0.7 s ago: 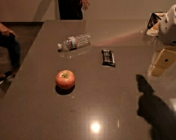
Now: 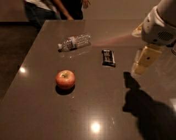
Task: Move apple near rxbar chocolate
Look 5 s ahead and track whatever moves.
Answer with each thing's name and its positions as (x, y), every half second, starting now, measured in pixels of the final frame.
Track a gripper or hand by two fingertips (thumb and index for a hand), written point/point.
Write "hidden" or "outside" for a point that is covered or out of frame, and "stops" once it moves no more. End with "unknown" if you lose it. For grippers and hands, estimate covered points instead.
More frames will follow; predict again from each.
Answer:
red apple: (65, 80) (65, 80) (65, 80) (65, 80) (65, 80) (65, 80) (65, 80) (72, 76) (91, 68) (110, 62) (120, 62)
robot gripper: (135, 75)/(133, 34) (113, 79)/(111, 40) (92, 83)/(89, 45) (78, 89)/(76, 52) (72, 94)/(70, 57) (68, 96)/(67, 63) (64, 91)/(65, 73) (71, 87)/(71, 68) (89, 78)/(90, 60) (107, 71)/(108, 55) (117, 70)/(118, 54)
human hand on the left: outside outside (36, 2)/(40, 9) (46, 2)/(48, 4) outside outside outside outside outside outside outside
human hand on the right: (81, 3)/(84, 8) (83, 3)/(86, 5) (86, 2)/(87, 2) outside outside outside outside outside outside outside outside

